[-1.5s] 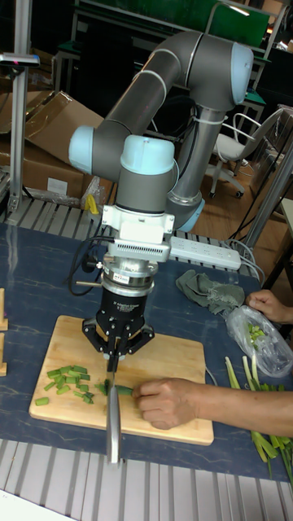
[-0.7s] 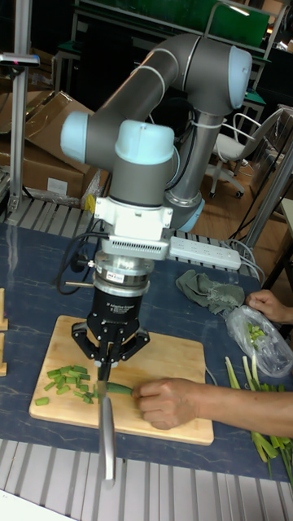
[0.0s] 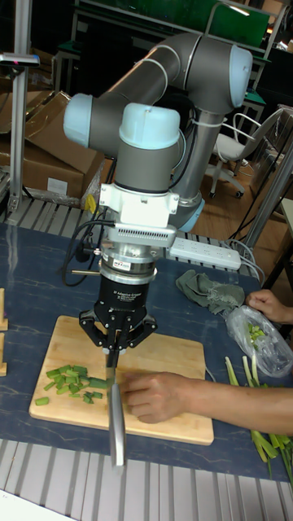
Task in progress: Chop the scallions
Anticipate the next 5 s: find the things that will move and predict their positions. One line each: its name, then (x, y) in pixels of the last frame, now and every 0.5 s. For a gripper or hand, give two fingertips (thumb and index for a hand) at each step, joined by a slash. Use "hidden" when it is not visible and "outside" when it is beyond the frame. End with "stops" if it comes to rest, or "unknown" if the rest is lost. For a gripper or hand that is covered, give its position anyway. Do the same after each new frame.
steel kitchen knife: (115, 405) (109, 408) (103, 411) (103, 412) (104, 411) (104, 411) (106, 416) (106, 424) (107, 434) (107, 439) (106, 444)
green scallion stalk: (110, 383) (110, 384) (111, 385) (111, 385) (112, 385) (112, 385) (111, 386) (111, 388) (110, 391) (110, 392) (110, 394)
black two-finger gripper: (108, 367)/(114, 367) (105, 369)/(110, 369) (101, 371)/(106, 371) (101, 372)/(106, 372) (101, 372)/(107, 373) (102, 373)/(107, 373) (103, 377)/(108, 377) (103, 384)/(108, 385) (104, 393)/(109, 393) (103, 397)/(109, 398) (102, 401)/(108, 401)
human hand on the left: (127, 385)/(122, 382) (133, 390)/(128, 387) (139, 395)/(134, 392) stops

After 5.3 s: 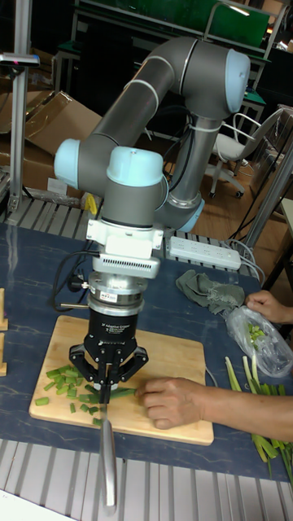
steel kitchen knife: (106, 446) (92, 446) (89, 440) (103, 423) (117, 415) (131, 407) (129, 406) (114, 410) (104, 413) stops
green scallion stalk: (110, 394) (109, 394) (109, 392) (108, 389) (108, 388) (108, 388) (109, 387) (109, 387) stops
black two-finger gripper: (102, 403)/(107, 403) (90, 404)/(96, 405) (88, 398)/(94, 400) (100, 382)/(106, 383) (113, 375)/(119, 376) (126, 367)/(132, 368) (124, 367)/(129, 368) (111, 369)/(116, 370) (102, 372)/(108, 372) (103, 373)/(108, 374) (103, 374)/(109, 375)
human hand on the right: (246, 301)/(250, 306) (246, 301)/(250, 306) (246, 301)/(251, 306) (247, 301)/(251, 306) (263, 301)/(267, 307) (279, 302)/(283, 308) (257, 290)/(261, 299) (252, 293)/(256, 302) (253, 298)/(257, 306) stops

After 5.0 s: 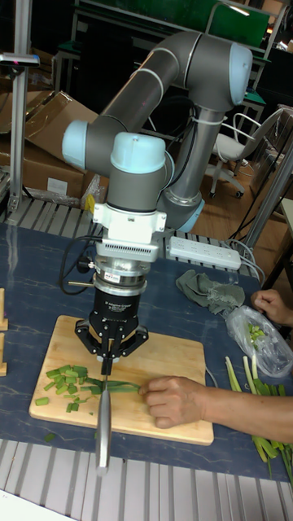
steel kitchen knife: (104, 415) (103, 410) (104, 413) (105, 416) (106, 420) (108, 426) (108, 424) (107, 422) stops
black two-finger gripper: (103, 374)/(109, 375) (102, 369)/(108, 370) (102, 372)/(108, 373) (103, 375)/(108, 376) (104, 379)/(109, 380) (105, 384)/(111, 385) (105, 383)/(110, 383) stops

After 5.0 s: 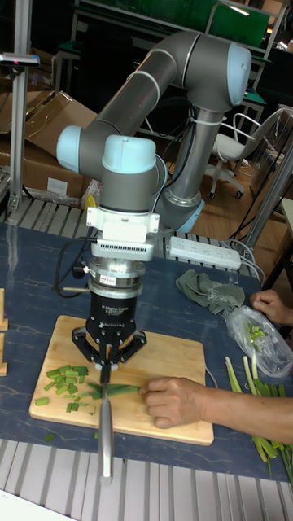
steel kitchen knife: (105, 423) (105, 422) (105, 421) (104, 422) (104, 430) (104, 430) (105, 425) (106, 421) (106, 415) (107, 407) (106, 398)
green scallion stalk: (113, 390) (114, 388) (114, 387) (114, 385) (112, 384) (112, 383) (114, 381) (115, 380) (116, 379) (117, 377) (120, 375)
black two-finger gripper: (103, 383)/(108, 383) (102, 383)/(107, 383) (101, 382)/(106, 383) (100, 383)/(106, 384) (101, 389)/(106, 389) (101, 388)/(107, 389) (102, 385)/(107, 386) (102, 382)/(108, 383) (103, 377)/(108, 378) (103, 371)/(108, 372) (102, 364)/(107, 364)
human hand on the left: (144, 394)/(139, 391) (145, 392)/(140, 389) (146, 391)/(142, 388) (147, 391)/(142, 387) (143, 393)/(139, 390) (144, 393)/(139, 390) (145, 391)/(141, 388) (147, 389)/(142, 386) (147, 389)/(143, 386) (148, 388)/(143, 385) (152, 385)/(148, 382)

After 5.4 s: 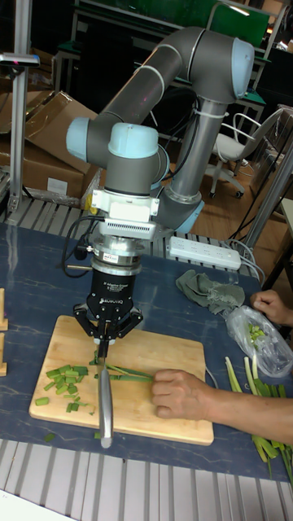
steel kitchen knife: (104, 390) (109, 384) (113, 381) (116, 392) (118, 403) (117, 406) (114, 408) (112, 408) (110, 406) (109, 403) (114, 401)
green scallion stalk: (123, 374) (118, 373) (114, 372) (114, 372) (114, 372) (115, 372) (115, 373) (116, 374) (120, 376) (124, 377) (125, 379)
black two-finger gripper: (100, 357)/(105, 357) (104, 350)/(109, 351) (108, 347)/(113, 347) (113, 356)/(119, 357) (119, 365)/(124, 366) (118, 368)/(124, 369) (115, 370)/(120, 371) (112, 371)/(118, 371) (109, 369)/(115, 370) (107, 367)/(112, 368) (113, 365)/(118, 366)
human hand on the left: (155, 383)/(152, 379) (149, 386)/(145, 383) (144, 389)/(140, 386) stops

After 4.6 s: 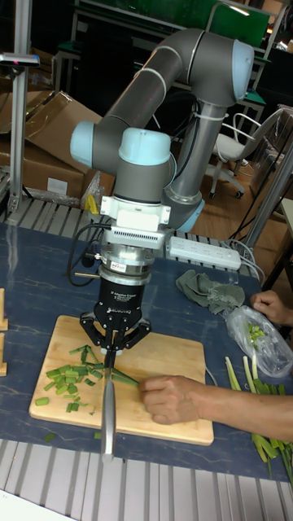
steel kitchen knife: (108, 403) (116, 401) (121, 408) (126, 415) (126, 416) (126, 415) (125, 416) (125, 420) (124, 423) (124, 420) (124, 416)
green scallion stalk: (125, 378) (125, 379) (125, 379) (125, 380) (126, 380) (126, 380) (126, 382) (126, 384) stops
black two-finger gripper: (106, 367)/(112, 368) (114, 364)/(120, 365) (120, 370)/(126, 371) (126, 377)/(131, 377) (126, 378)/(131, 379) (125, 378)/(130, 379) (124, 379)/(129, 380) (123, 382)/(129, 383) (123, 384)/(128, 385) (123, 382)/(128, 382) (123, 377)/(129, 378)
human hand on the left: (143, 389)/(138, 386) (143, 389)/(138, 386) (143, 389)/(138, 386) (143, 389)/(138, 386) (143, 389)/(138, 386) (143, 389)/(138, 386) (143, 389)/(138, 387) (143, 389)/(138, 387) (143, 390)/(138, 387) (145, 391)/(141, 388) (148, 393)/(144, 390)

